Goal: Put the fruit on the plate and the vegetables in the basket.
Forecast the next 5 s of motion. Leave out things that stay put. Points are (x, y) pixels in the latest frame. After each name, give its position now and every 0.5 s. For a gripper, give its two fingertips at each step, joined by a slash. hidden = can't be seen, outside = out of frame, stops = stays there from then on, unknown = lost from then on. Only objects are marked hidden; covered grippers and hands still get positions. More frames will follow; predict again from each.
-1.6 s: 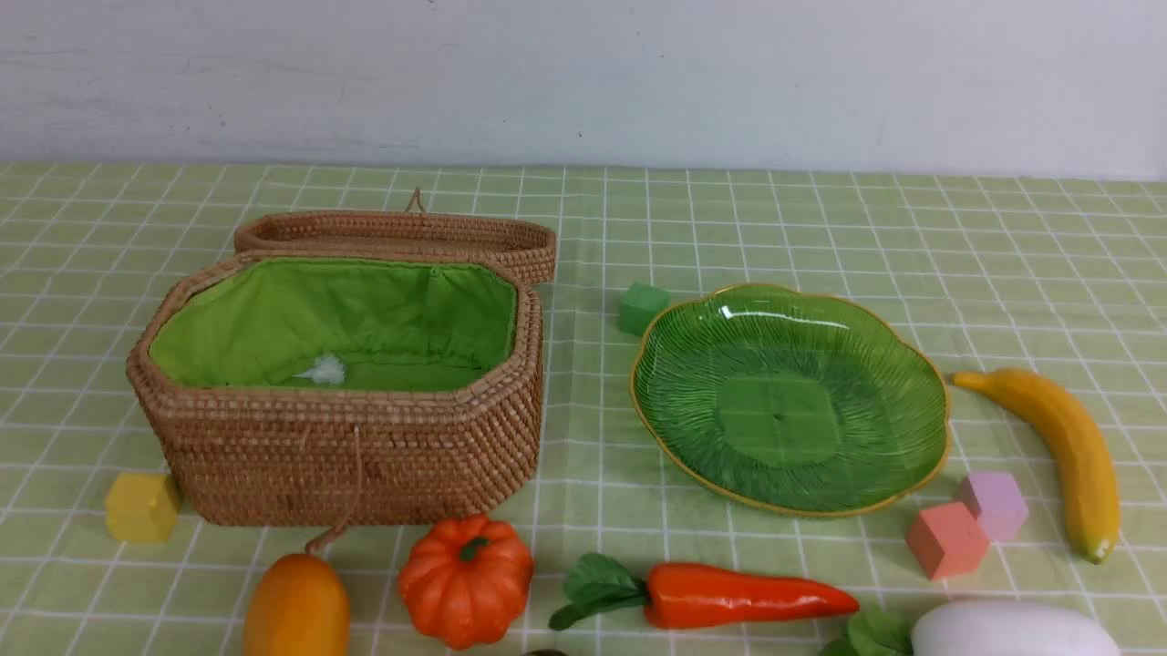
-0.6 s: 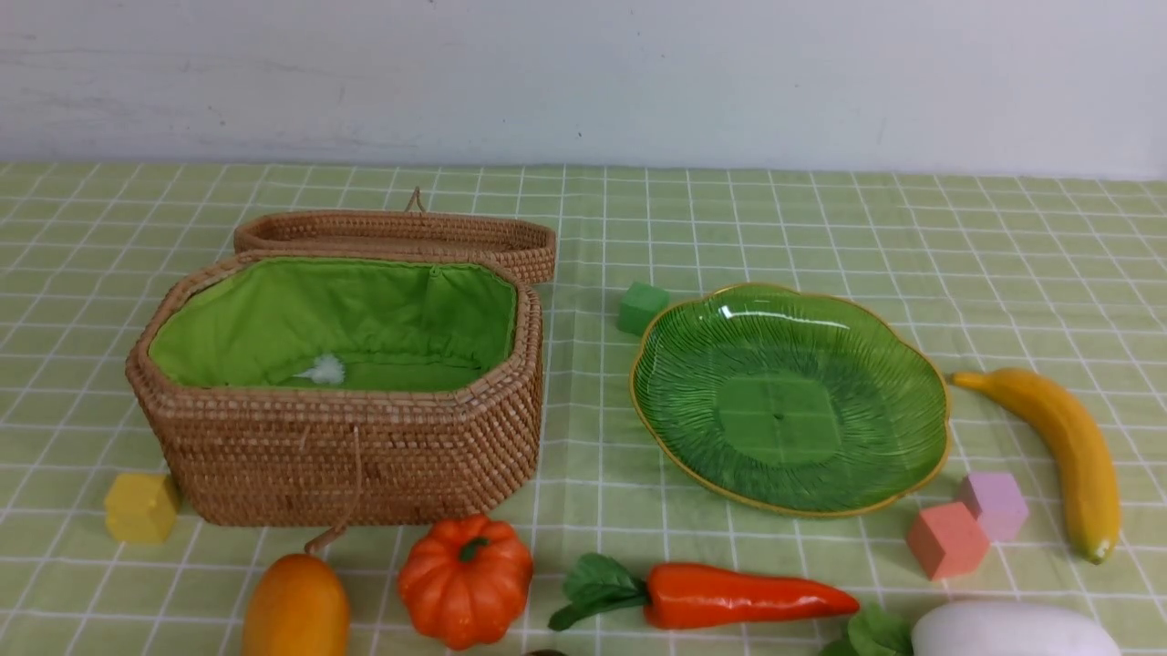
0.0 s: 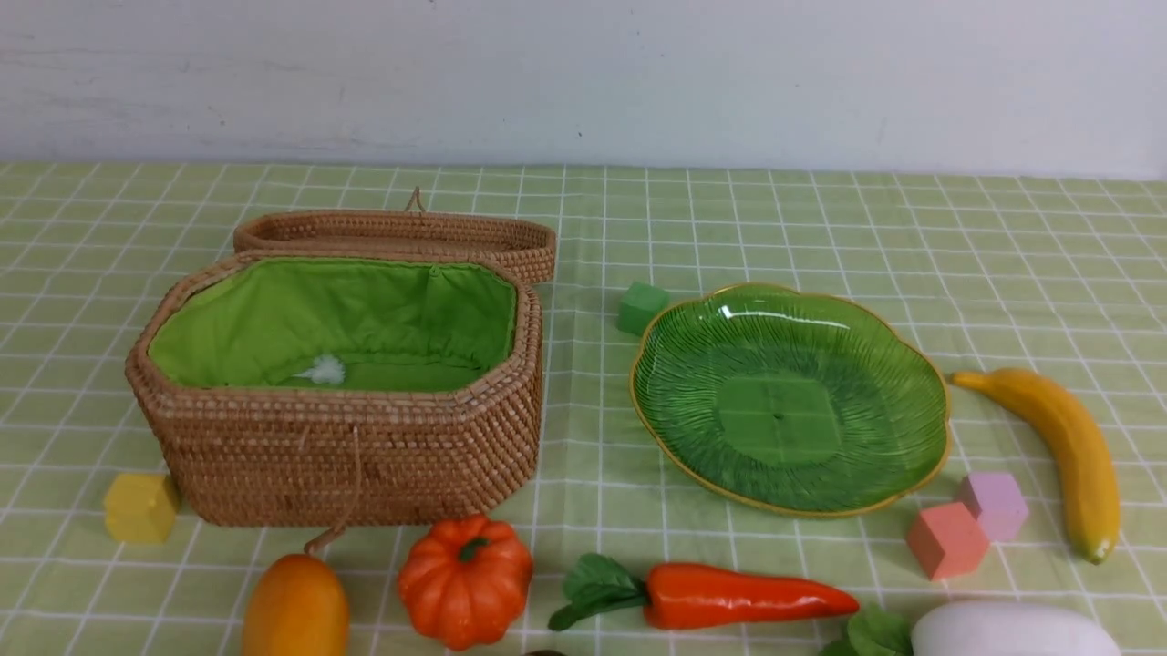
yellow banana: (1069, 441) (1069, 441) (1069, 441) (1069, 441) (1069, 441) (1069, 441) (1074, 397) (988, 303) (843, 297) (832, 372) (826, 377)
robot's right gripper: outside outside outside outside outside (1099, 425)/(1156, 434) (1057, 465)/(1128, 477) (1004, 153)/(1048, 156) (823, 352)/(856, 339) (819, 378)/(886, 357) (951, 346)/(1027, 310)

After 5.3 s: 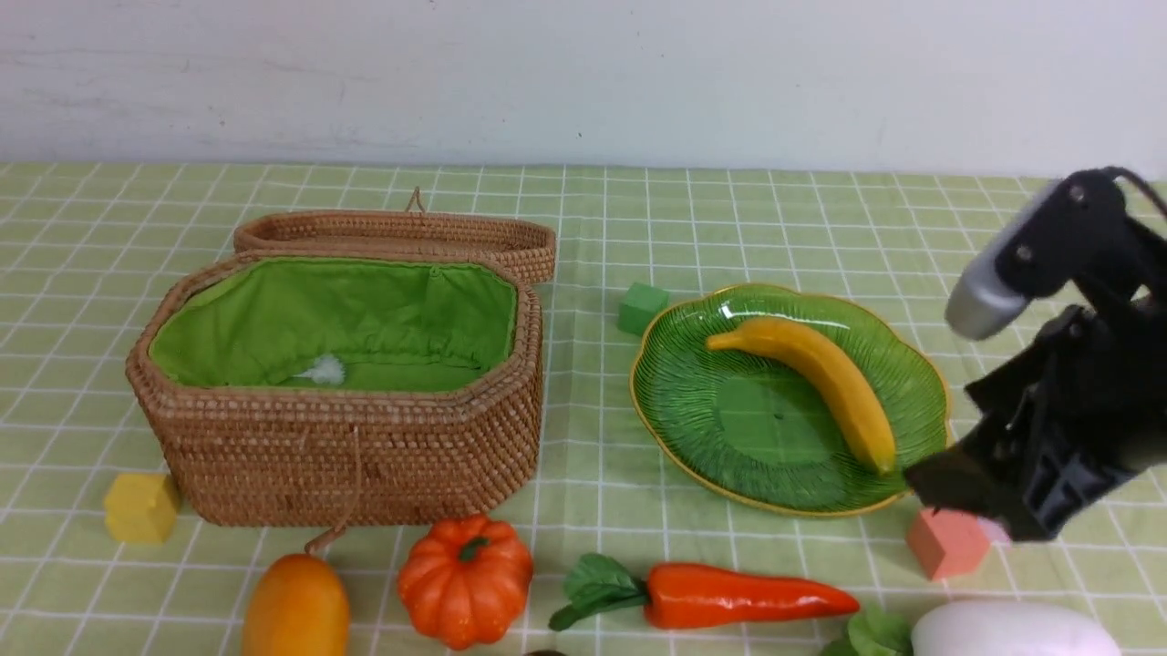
dark purple round fruit: (543, 654) hidden hidden hidden hidden (771, 384) (759, 383) (748, 383) (742, 380) stops
white radish with leaves: (999, 638) (999, 638) (999, 638) (999, 638) (999, 638) (999, 638) (999, 638) (999, 638) (994, 625) (987, 609) (883, 417)
robot's right gripper: (926, 479)/(980, 402) outside/(634, 600) outside/(548, 651) outside (650, 442)/(703, 375) (759, 447)/(821, 423) (771, 438)/(845, 406) (969, 544)/(1016, 470) outside/(1022, 577) outside/(1001, 605) (940, 487)/(968, 408)

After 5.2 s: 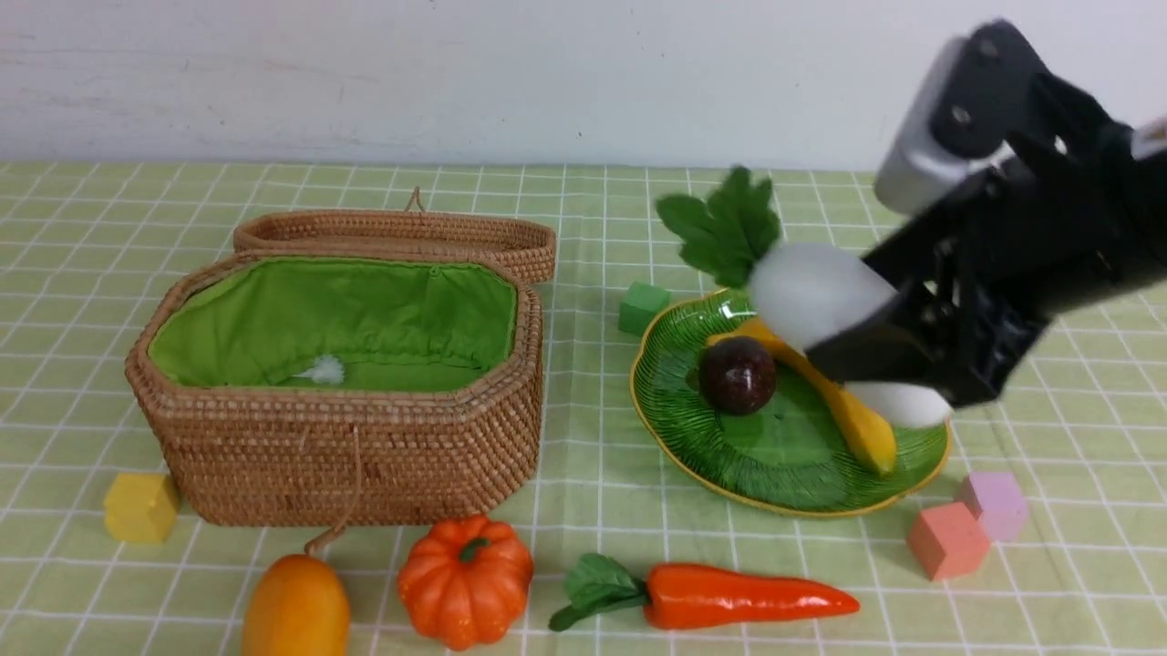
white radish with leaves: (826, 313) (466, 254) (369, 344) (372, 386) stops
green gourd: hidden hidden hidden hidden hidden hidden hidden hidden (563, 206) (395, 289) (402, 293)
robot's right gripper: (813, 358)/(839, 278) (386, 265)/(421, 201) (369, 307)/(417, 235) (591, 282)/(625, 198) outside/(989, 549) outside outside outside (545, 259)/(573, 205) (359, 334)/(385, 281) (371, 326)/(407, 271)

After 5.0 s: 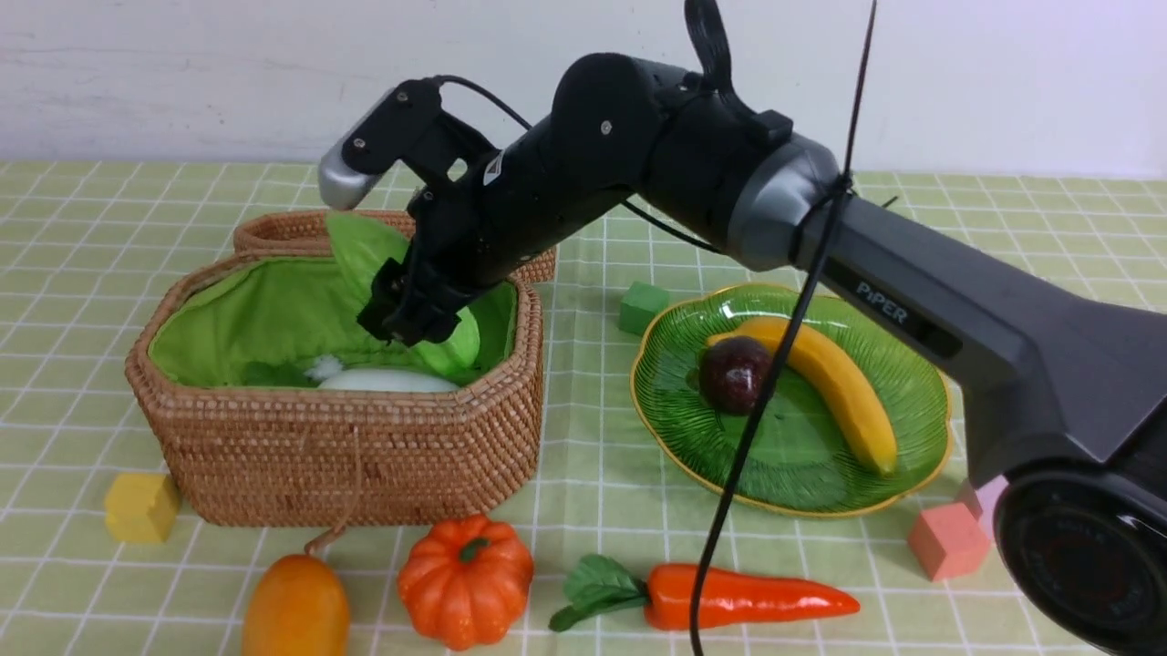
green gourd: (403, 293) (430, 351) stops
orange carrot with leaves: (715, 596) (715, 596) (715, 596) (714, 599) (643, 512) (469, 278) (351, 281) (332, 363) (314, 392) stops
robot's right gripper: (372, 326)/(412, 267) (431, 246)/(471, 172) (707, 483)/(721, 407) (714, 624)/(704, 545) outside/(694, 616) (488, 359)/(501, 298) (295, 309)/(324, 263) (425, 323)/(477, 246) outside outside outside

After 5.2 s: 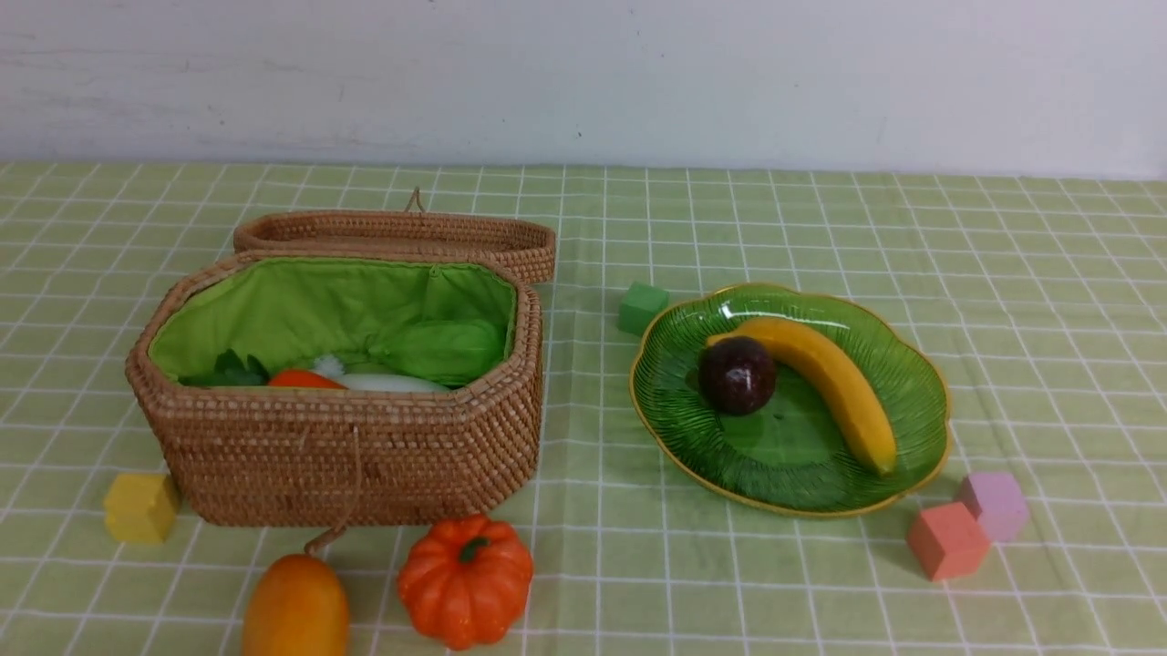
orange mango: (295, 616) (295, 616) (295, 616) (295, 616) (295, 616) (295, 616) (295, 616) (295, 616) (272, 619) (235, 552) (349, 288)
robot's left gripper: outside outside outside outside outside outside outside (145, 576)/(209, 558) (200, 651)/(317, 643) (204, 612)/(304, 610) (307, 293)/(412, 314)

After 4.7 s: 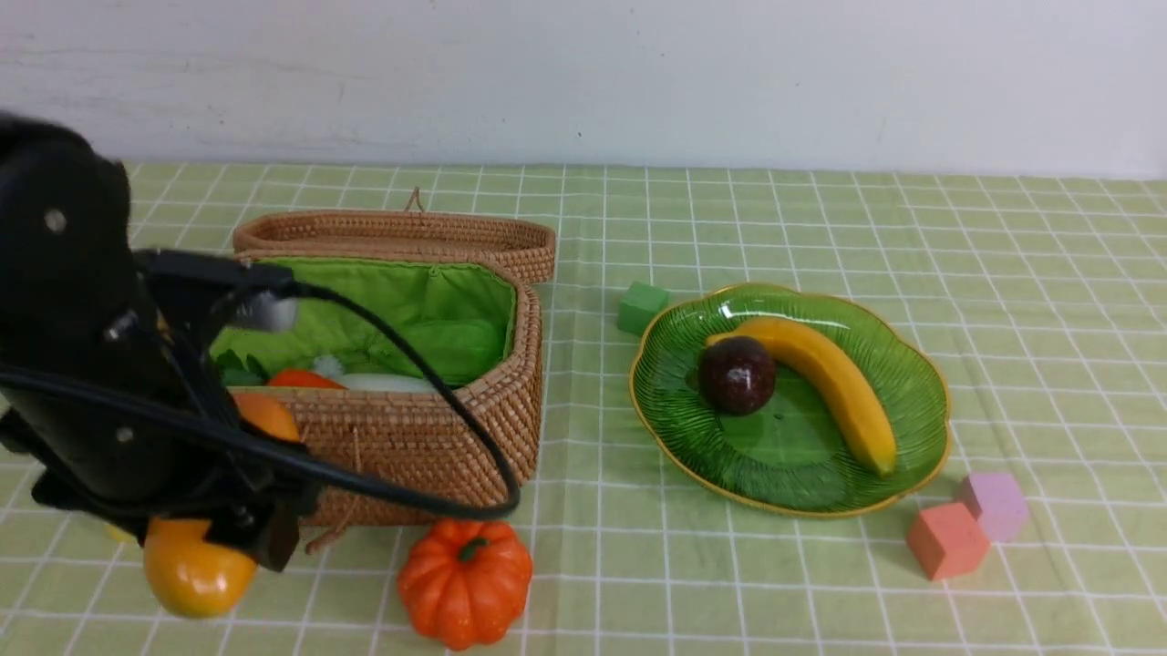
orange mango: (221, 507) (508, 322) (824, 394) (811, 416) (804, 437) (826, 448) stops
small orange pumpkin: (465, 581) (465, 581) (465, 581) (465, 581) (465, 581) (465, 581) (465, 581) (463, 572) (459, 556) (455, 541) (355, 392)
robot's left gripper: (172, 531)/(278, 551) (536, 243)/(630, 266) (798, 417)/(877, 443) (793, 412)/(886, 443) (626, 147)/(724, 179) (411, 498)/(480, 546) (464, 510)/(522, 558) (439, 526)/(501, 559) (465, 540)/(516, 570) (455, 544)/(462, 548) (273, 142)/(283, 145)

